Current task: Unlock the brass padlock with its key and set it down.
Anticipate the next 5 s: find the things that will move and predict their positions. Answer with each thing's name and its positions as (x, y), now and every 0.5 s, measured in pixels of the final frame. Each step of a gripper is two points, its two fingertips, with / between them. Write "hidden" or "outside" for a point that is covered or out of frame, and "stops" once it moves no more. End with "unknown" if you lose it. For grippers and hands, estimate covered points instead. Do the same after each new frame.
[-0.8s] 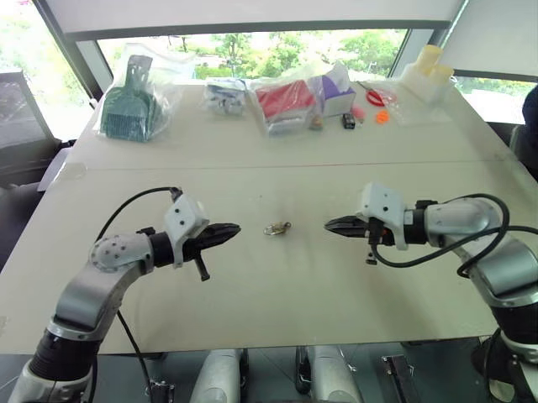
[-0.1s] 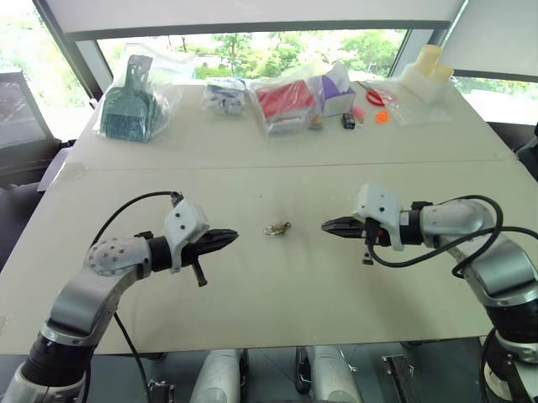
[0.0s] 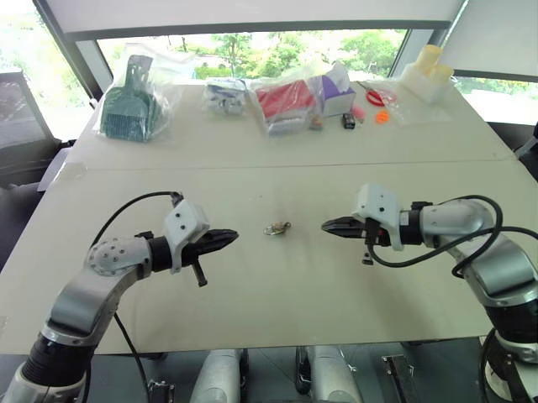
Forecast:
brass padlock: (275, 229) (275, 229) (275, 229) (275, 229) (276, 230) (264, 224) (249, 204) (252, 201) (256, 199) stops
small silver key: (287, 226) (287, 226) (287, 226) (287, 226) (288, 227) (277, 221) (262, 203) (266, 201) (270, 199) stops
left gripper: (238, 233)/(238, 236) (240, 224)/(243, 230) (255, 219)/(261, 235) (270, 213)/(279, 241) (279, 217)/(287, 238) (269, 216)/(273, 227) (254, 196)/(256, 208) (258, 193)/(260, 206) (262, 191)/(264, 204) stops
right gripper: (321, 226)/(321, 228) (321, 224)/(321, 227) (318, 225)/(318, 228) (315, 226)/(315, 229) (314, 226)/(314, 229) (304, 216)/(304, 218) (286, 200)/(286, 202) (280, 198)/(280, 201) (274, 197)/(274, 199) (271, 196)/(271, 199) (271, 179)/(271, 201)

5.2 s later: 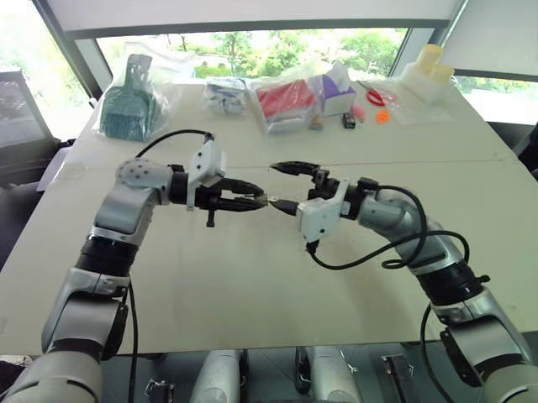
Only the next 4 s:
brass padlock: (257, 200) (261, 202) (261, 203) (258, 201) (256, 201) (255, 201) (255, 200) (255, 200) (261, 216)
left gripper: (263, 191)/(265, 205) (266, 195)/(267, 208) (268, 195)/(268, 209) (264, 189)/(264, 205) (250, 176)/(254, 198) (250, 191)/(252, 201) (249, 203)/(249, 206) (241, 193)/(241, 196) (232, 195)/(232, 197)
right gripper: (270, 166)/(270, 202) (269, 180)/(268, 210) (262, 189)/(264, 212) (258, 196)/(264, 206) (259, 196)/(264, 206) (258, 196)/(263, 206) (258, 196)/(262, 207) (259, 197)/(262, 208) (263, 212)/(266, 221)

